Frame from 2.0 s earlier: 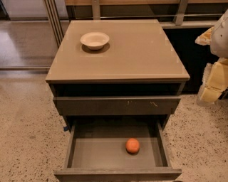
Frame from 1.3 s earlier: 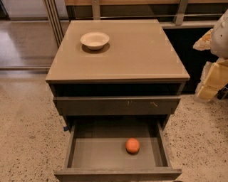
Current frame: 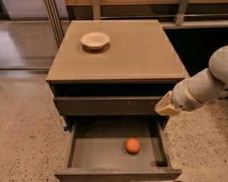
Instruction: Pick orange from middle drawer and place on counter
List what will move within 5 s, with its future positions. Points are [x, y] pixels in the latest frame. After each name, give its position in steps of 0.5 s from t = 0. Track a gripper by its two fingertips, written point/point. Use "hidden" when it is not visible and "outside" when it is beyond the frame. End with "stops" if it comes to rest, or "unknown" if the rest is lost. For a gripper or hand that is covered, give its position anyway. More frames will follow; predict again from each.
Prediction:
robot gripper: [156, 111]/[156, 108] [155, 118]/[155, 115] [155, 129]/[155, 126] [153, 136]/[153, 134] [151, 142]/[151, 139] [146, 145]/[146, 143] [141, 149]/[141, 146] [139, 153]/[139, 143] [137, 163]/[140, 134] [134, 164]/[138, 132] [131, 161]/[134, 133]

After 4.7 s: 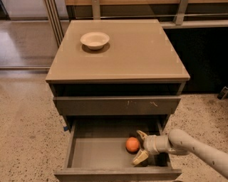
orange: [133, 145] [133, 145] [131, 147] [131, 147] [130, 142] [129, 134] [130, 124] [131, 110] [131, 89] [130, 89] [133, 81]
robot gripper: [133, 164]/[137, 131] [129, 159]/[133, 134] [126, 154]/[130, 138] [126, 154]/[130, 139] [126, 149]/[128, 134] [124, 142]/[127, 126] [124, 132]/[127, 115] [125, 117]/[128, 100] [125, 97]/[128, 79] [125, 97]/[127, 79] [126, 89]/[131, 71]

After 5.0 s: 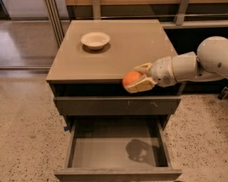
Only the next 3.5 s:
orange: [133, 81] [137, 66] [136, 56] [134, 54] stops
robot gripper: [126, 89]/[131, 71] [130, 73]/[135, 57] [130, 62]/[135, 47] [127, 60]/[134, 45] stops

